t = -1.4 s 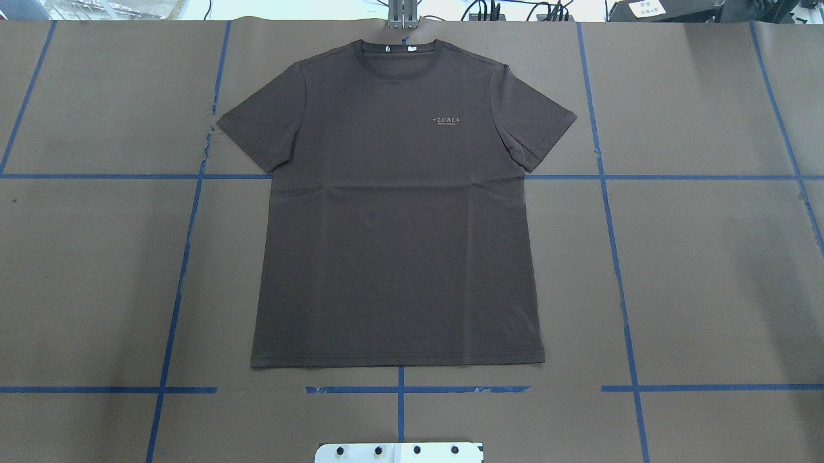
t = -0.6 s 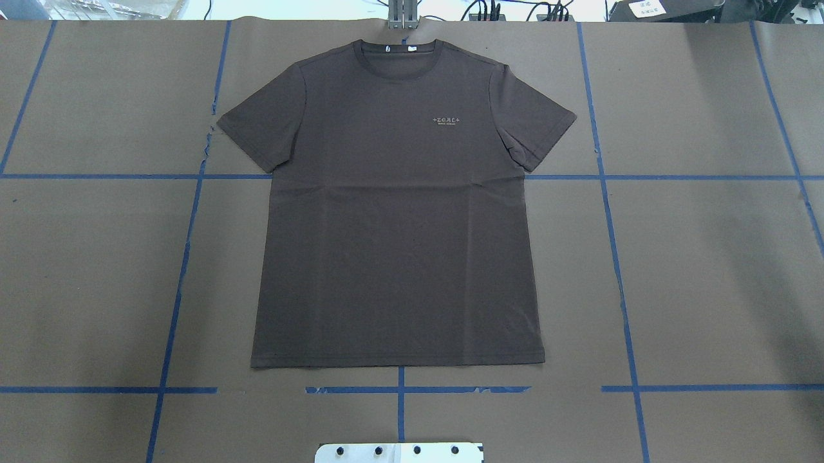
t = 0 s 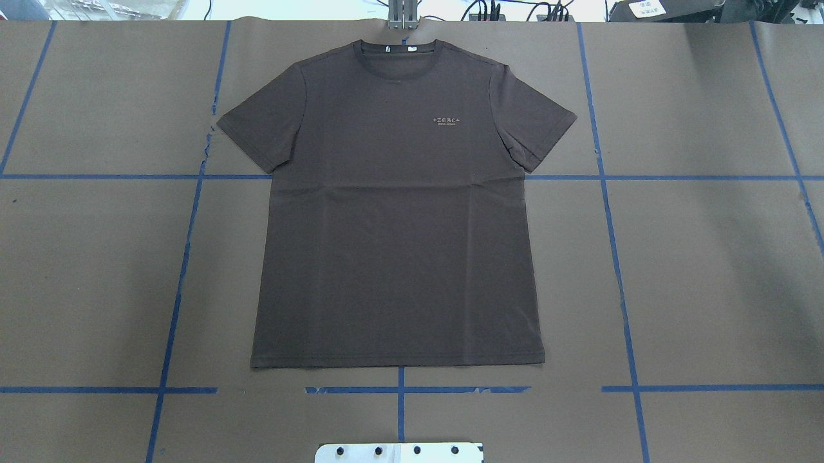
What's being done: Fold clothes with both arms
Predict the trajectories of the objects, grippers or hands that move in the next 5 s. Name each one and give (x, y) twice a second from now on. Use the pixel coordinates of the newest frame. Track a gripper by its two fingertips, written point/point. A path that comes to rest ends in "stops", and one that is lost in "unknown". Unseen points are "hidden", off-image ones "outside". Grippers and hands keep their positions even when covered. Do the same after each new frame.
robot's right gripper: outside (728, 74)/(773, 68) (597, 92)/(635, 93) (567, 109)/(593, 109) (553, 112)/(579, 111) (556, 116)/(581, 115) (557, 118)/(581, 117) (557, 117)/(577, 116) (561, 113)/(563, 113) (527, 99)/(528, 99) (484, 106)/(485, 106)

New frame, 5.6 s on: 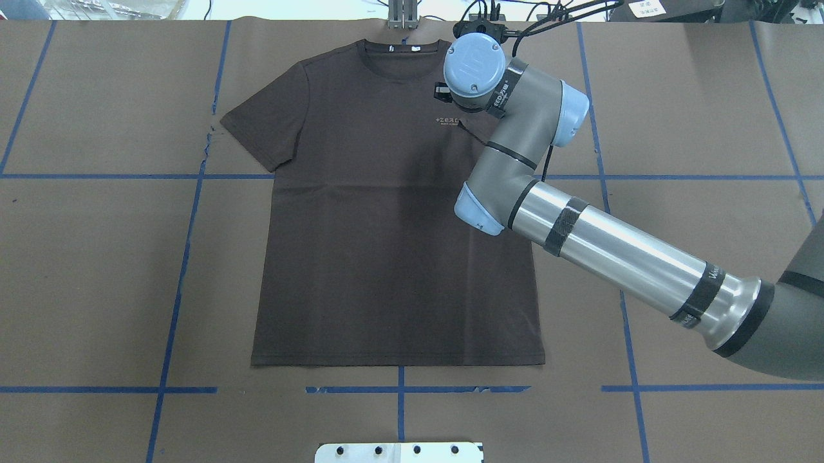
robot's left gripper: outside outside (7, 74)/(48, 94) (147, 97)/(183, 99) (202, 110)/(229, 109) (213, 112)/(239, 111) (217, 118)/(242, 118) (217, 121)/(242, 120) (219, 121)/(240, 121) (233, 119)/(234, 119) (254, 104)/(255, 104)
robot's right gripper: (465, 101)/(480, 102) (459, 69)/(506, 71) (570, 44)/(623, 40) (680, 60)/(731, 51) (697, 64)/(747, 55) stops

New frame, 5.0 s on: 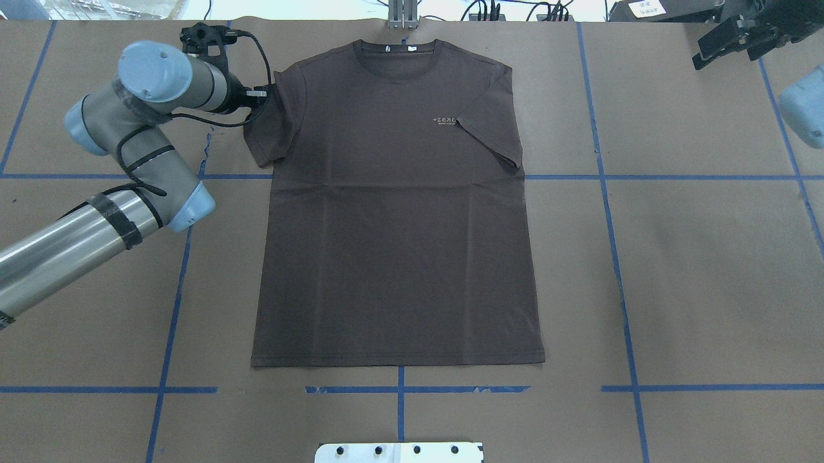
robot's left gripper: (257, 103)/(258, 103) (309, 105)/(310, 105) (313, 112)/(315, 112) (297, 109)/(330, 113) (276, 141)/(321, 146) (258, 228)/(304, 230) (240, 318)/(285, 315) (252, 360)/(284, 355) (252, 363)/(280, 359) (250, 363)/(276, 359) (255, 363)/(272, 360)
robot's right gripper: (697, 64)/(748, 55) (696, 63)/(747, 55) (696, 63)/(747, 55) (676, 69)/(727, 65) (603, 131)/(657, 135) (540, 242)/(596, 252) (525, 314)/(580, 326) (538, 332)/(591, 342) stops

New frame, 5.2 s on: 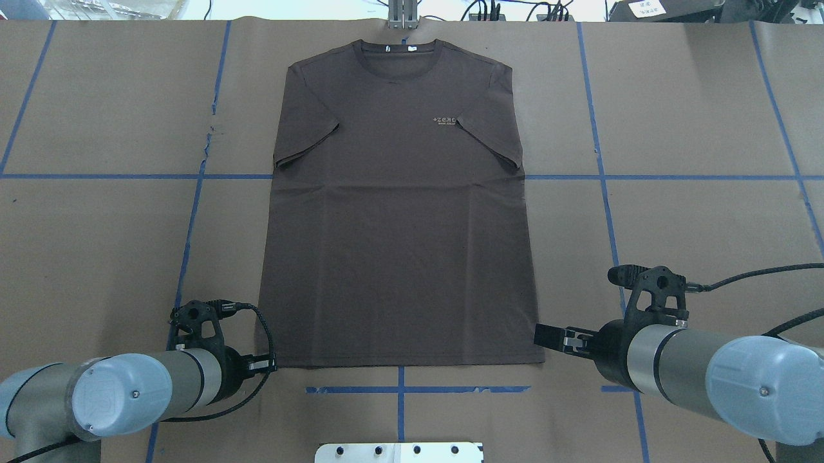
dark brown T-shirt: (398, 211) (398, 211) (398, 211) (398, 211) (398, 211) (398, 211) (398, 211) (399, 212) (399, 247) (396, 287) (396, 250)
robot's left gripper: (259, 362)/(269, 361) (266, 361)/(266, 361) (271, 356)/(271, 356) (272, 347)/(272, 347) (272, 346)/(273, 346) (272, 346)/(273, 346) (272, 345)/(273, 345) (273, 345)/(273, 345) (246, 367)/(247, 367) (213, 385)/(214, 385) (254, 243)/(254, 243)
robot's right gripper: (539, 333)/(592, 342) (541, 330)/(592, 340) (546, 330)/(578, 339) (538, 341)/(563, 348) (536, 349)/(560, 354) (529, 355)/(548, 359) (527, 356)/(538, 359) (533, 354)/(533, 354) (552, 368)/(553, 369) (576, 372)/(577, 372) (547, 260)/(548, 260)

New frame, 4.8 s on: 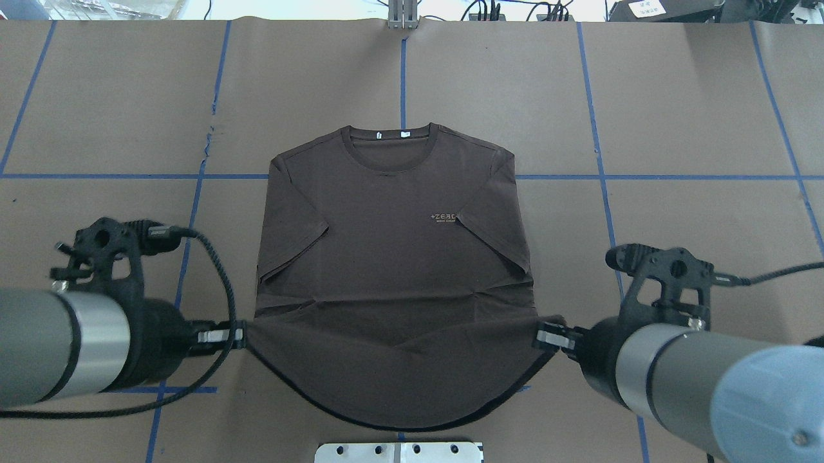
dark brown T-shirt: (395, 271) (396, 228) (393, 217) stops
robot's left gripper: (246, 317)/(247, 317) (248, 190)/(248, 190) (254, 143)/(255, 143) (267, 137)/(267, 137) (267, 140)/(268, 140) (255, 135)/(283, 142) (222, 175)/(267, 184) (247, 246)/(266, 245) (257, 271)/(275, 271) (260, 281)/(278, 280) (261, 283)/(274, 282)
robot's right gripper: (553, 321)/(554, 321) (542, 202)/(543, 203) (519, 148)/(520, 148) (513, 140)/(513, 140) (517, 143)/(518, 143) (509, 134)/(534, 139) (511, 126)/(558, 133) stops

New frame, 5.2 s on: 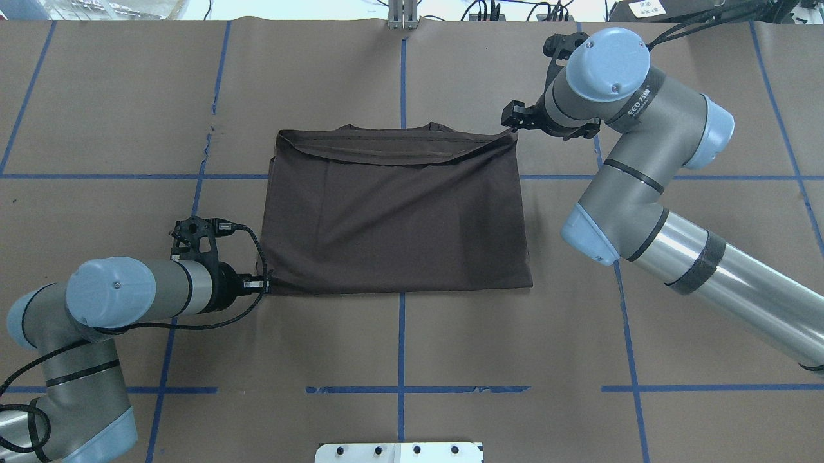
dark brown T-shirt: (393, 212) (378, 206) (356, 185) (344, 171) (336, 161) stops
robot's left gripper: (264, 283)/(265, 283) (235, 248)/(236, 248) (217, 140)/(218, 140) (235, 84)/(236, 84) (223, 71)/(245, 77) (202, 70)/(244, 82) (203, 76)/(244, 88) (202, 77)/(244, 89) (200, 80)/(242, 91) stops
robot's right gripper: (516, 128)/(563, 135) (516, 129)/(563, 136) (514, 128)/(561, 135) (510, 127)/(557, 134) (491, 138)/(539, 145) (440, 137)/(484, 145) (419, 153)/(449, 158) (416, 164)/(442, 168) (416, 173)/(441, 176) (421, 174)/(430, 175) (423, 175)/(424, 176)

